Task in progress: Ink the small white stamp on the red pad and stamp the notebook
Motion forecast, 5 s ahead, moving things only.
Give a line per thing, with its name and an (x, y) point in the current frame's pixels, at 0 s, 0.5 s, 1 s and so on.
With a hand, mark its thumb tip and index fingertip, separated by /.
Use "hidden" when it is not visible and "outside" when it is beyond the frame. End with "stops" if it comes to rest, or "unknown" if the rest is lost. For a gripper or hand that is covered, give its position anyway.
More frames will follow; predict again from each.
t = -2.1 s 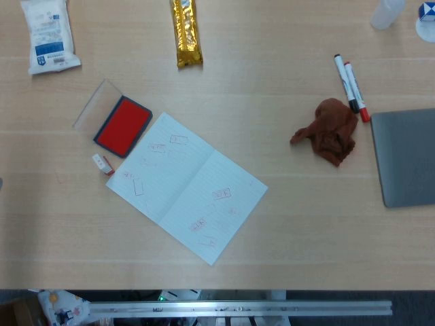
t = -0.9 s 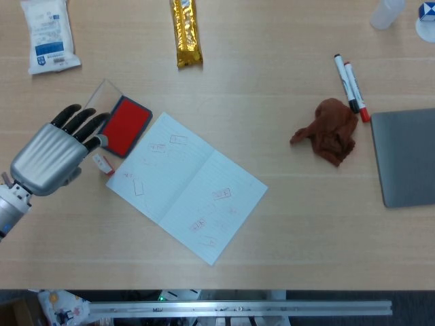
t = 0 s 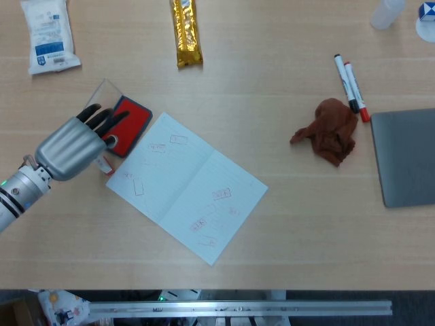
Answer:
small white stamp: (103, 164) (103, 164) (103, 164) (103, 164) (104, 164) (106, 163) (108, 158) (114, 146) (120, 137) (124, 133) (123, 129)
five-fingered robot hand: (96, 163)/(115, 142) (94, 165)/(112, 146) (100, 167)/(114, 151) (102, 167)/(114, 155) (103, 167)/(113, 156) (104, 167)/(112, 156) (103, 163)/(113, 151) (109, 152)/(119, 139) (115, 143)/(124, 131) (120, 139)/(127, 126) (119, 134)/(127, 122)

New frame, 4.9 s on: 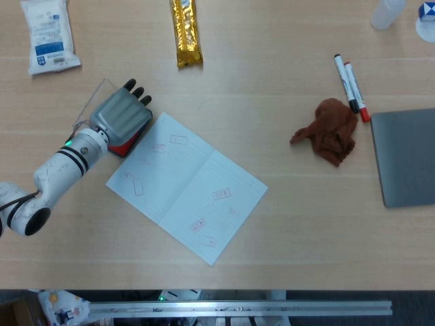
small white stamp: (123, 129) (123, 128) (124, 127) (125, 131) (128, 148) (142, 170) (155, 178) (154, 176) stops
five-fingered robot hand: (119, 134)/(127, 122) (119, 133)/(127, 121) (119, 132)/(128, 120) (120, 136)/(129, 124) (124, 154)/(133, 141) (137, 175)/(146, 162) (150, 184)/(160, 171) (149, 181)/(158, 169) stops

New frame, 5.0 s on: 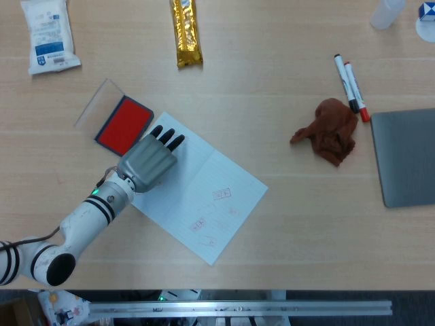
small white stamp: (154, 175) (150, 185) (123, 175) (93, 174) (85, 184) (87, 184) (85, 184) (83, 182) stops
five-fingered robot hand: (150, 180)/(158, 168) (146, 191)/(156, 179) (119, 181)/(128, 169) (89, 180)/(98, 168) (80, 189)/(90, 177) (83, 189)/(92, 177) (80, 189)/(93, 175) (77, 189)/(99, 166) (76, 188)/(99, 161) (75, 182)/(96, 150) (71, 168)/(92, 126)

